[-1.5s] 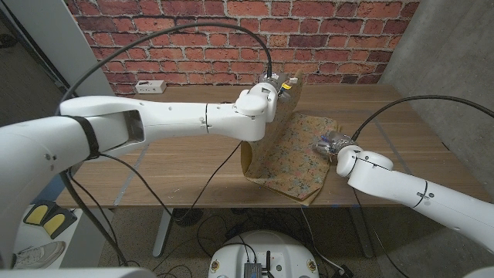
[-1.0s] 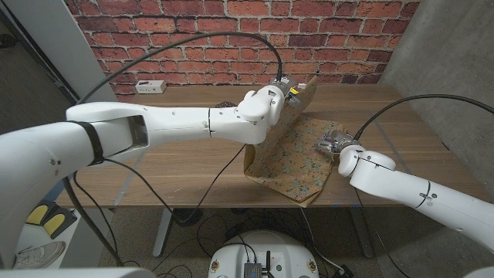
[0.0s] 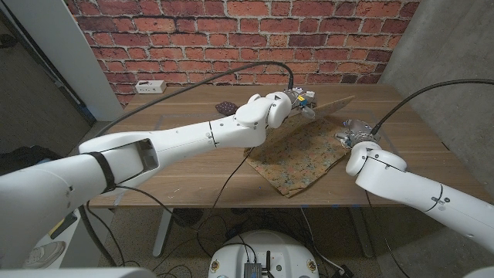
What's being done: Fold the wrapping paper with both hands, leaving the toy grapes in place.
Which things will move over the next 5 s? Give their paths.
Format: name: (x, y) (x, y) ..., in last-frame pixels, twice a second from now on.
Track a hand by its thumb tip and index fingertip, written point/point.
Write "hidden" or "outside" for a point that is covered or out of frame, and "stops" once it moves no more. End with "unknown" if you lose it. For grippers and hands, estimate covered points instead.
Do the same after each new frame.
floral wrapping paper: (298, 148) (302, 150) (306, 152) (308, 155) (308, 158) stops
left robot hand: (314, 119)/(316, 112) (319, 122)/(321, 115) (325, 125)/(326, 118) (330, 129)/(330, 121) (337, 131)/(337, 125) (340, 127)/(343, 125) (334, 119)/(335, 115) (322, 117)/(322, 108) (317, 117)/(319, 109) (316, 120)/(319, 113) (316, 127)/(320, 121)
right robot hand: (337, 137)/(345, 124) (340, 141)/(351, 129) (343, 146)/(356, 134) (363, 139)/(382, 119) (388, 117)/(408, 103) (388, 113)/(406, 100) (376, 113)/(390, 102) (361, 118)/(371, 110) (347, 127)/(357, 118) (339, 134)/(342, 127) (335, 140)/(339, 133)

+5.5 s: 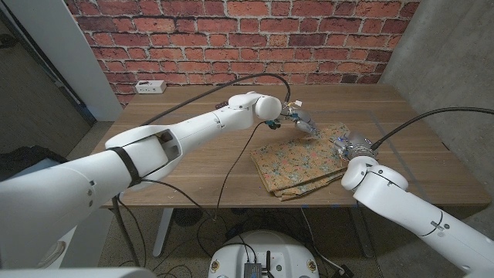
left robot hand: (319, 137)/(319, 130) (315, 138)/(315, 133) (313, 138)/(312, 135) (314, 132)/(312, 133) (311, 127)/(309, 132) (306, 131)/(302, 136) (303, 137)/(295, 141) (304, 135)/(297, 140) (306, 132)/(301, 137) (300, 134)/(294, 139) (295, 138)/(288, 143)
right robot hand: (332, 141)/(337, 138) (332, 144)/(334, 145) (332, 148)/(331, 153) (333, 150)/(330, 155) (333, 149)/(331, 155) (333, 148)/(331, 154) (333, 148)/(331, 153) (333, 146)/(331, 152) (332, 144)/(330, 151) stops

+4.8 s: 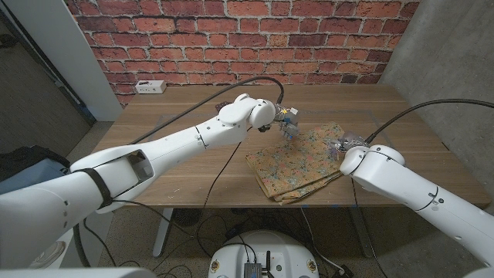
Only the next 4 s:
left robot hand: (297, 135)/(290, 141) (293, 142)/(284, 148) (291, 146)/(281, 152) (290, 145)/(280, 152) (292, 143)/(286, 150) (293, 129)/(289, 133) (291, 114)/(289, 111) (283, 107)/(285, 97) (273, 103)/(274, 92)
right robot hand: (328, 143)/(327, 151) (327, 143)/(327, 150) (328, 143)/(327, 150) (329, 144)/(328, 150) (328, 142)/(328, 149) (327, 139)/(328, 143) (326, 129)/(327, 127) (325, 120)/(326, 114) (320, 114)/(321, 104)

